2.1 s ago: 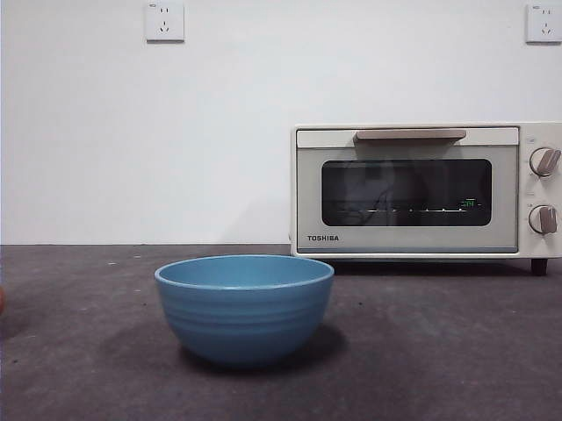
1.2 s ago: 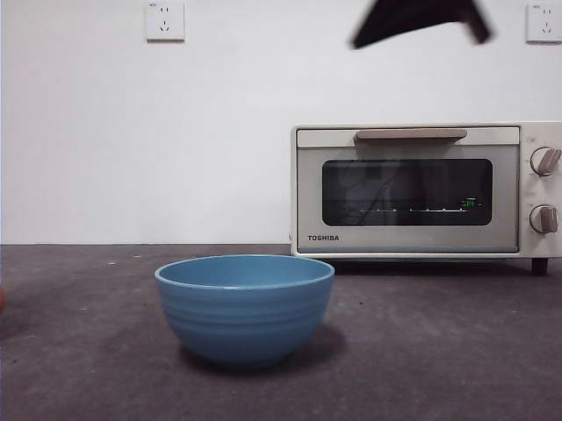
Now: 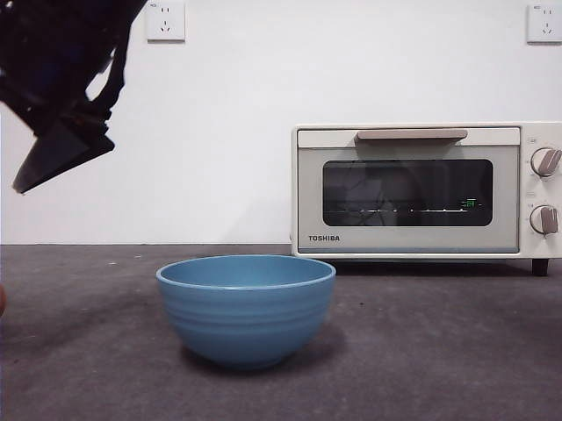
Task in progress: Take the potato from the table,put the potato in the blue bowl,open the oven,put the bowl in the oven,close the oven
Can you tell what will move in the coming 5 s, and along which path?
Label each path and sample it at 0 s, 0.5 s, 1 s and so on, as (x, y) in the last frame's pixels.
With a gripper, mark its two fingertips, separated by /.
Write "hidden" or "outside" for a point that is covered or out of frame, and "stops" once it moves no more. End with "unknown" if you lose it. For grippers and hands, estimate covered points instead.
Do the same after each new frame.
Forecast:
brown potato: (1, 301) (1, 301) (2, 278) (4, 216) (164, 66) (297, 4) (320, 142) (257, 246) (243, 271) (241, 292) (241, 292)
right gripper: (0, 175)/(17, 190) (0, 264)/(11, 275) (0, 273)/(5, 285) (0, 207)/(16, 219) (142, 68)/(202, 77) outside (292, 137)/(362, 161) (226, 250)/(305, 259) (201, 214)/(292, 231) (306, 128)/(388, 153) (522, 32)/(560, 53)

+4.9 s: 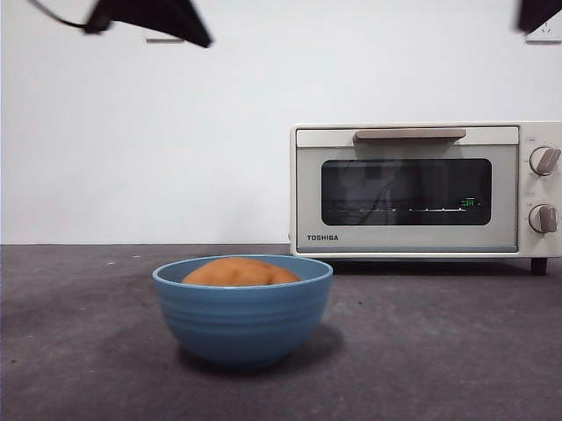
oven door with glass window: (407, 189) (407, 189) (407, 189) (407, 189) (412, 193) (423, 218) (429, 248) (430, 262) stops
left gripper: (207, 46)/(212, 41) (335, 44)/(338, 38) (378, 78)/(382, 74) (393, 130)/(398, 126) (397, 145)/(403, 140) (421, 182)/(428, 179) (432, 179)/(439, 177) (421, 159)/(429, 157) outside outside outside
right gripper: (522, 32)/(560, 53) outside outside outside outside outside outside outside (385, 41)/(404, 62) (322, 153)/(364, 172) (307, 274)/(338, 285)

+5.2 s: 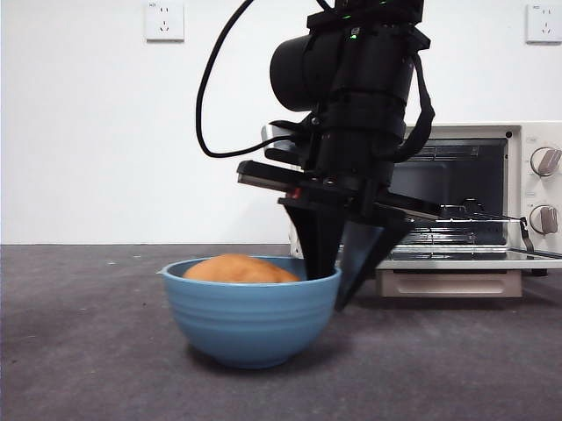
brown potato: (242, 289) (271, 161) (383, 154) (417, 164) hidden hidden hidden hidden hidden hidden hidden
blue bowl: (251, 310) (281, 177) (391, 166) (419, 174) (417, 190) stops
left gripper: outside outside outside outside outside outside outside outside (254, 87)/(258, 80) (259, 144)/(263, 138) (267, 241)/(272, 237)
right gripper: (323, 303)/(338, 310) (335, 174)/(341, 176) (438, 165)/(443, 168) (461, 180)/(465, 182) (448, 197)/(465, 205) (443, 161)/(478, 172) (453, 90)/(491, 100) outside outside outside outside

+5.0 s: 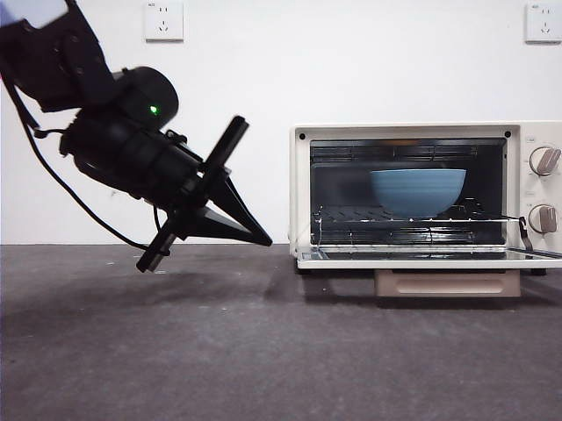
blue bowl: (418, 192) (418, 192) (418, 192) (418, 191) (414, 180) (405, 178) (402, 182) stops
oven door with glass window: (430, 262) (430, 262) (430, 261) (430, 259) (424, 220) (413, 189) (407, 189) stops
left gripper: (268, 246)/(272, 241) (284, 277)/(288, 272) (296, 283)/(300, 279) (305, 282)/(310, 277) (326, 234)/(331, 230) (344, 161)/(347, 158) (325, 152)/(329, 148) (328, 139)/(332, 134) (239, 32)/(244, 28) outside outside

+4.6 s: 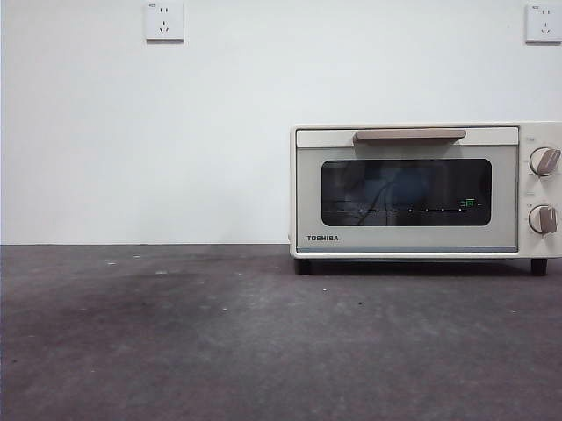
right gripper: outside outside (538, 2)/(544, 4) (495, 14)/(500, 17) (465, 12)/(471, 17) (465, 12)/(471, 17) (465, 12)/(471, 17) outside outside outside outside

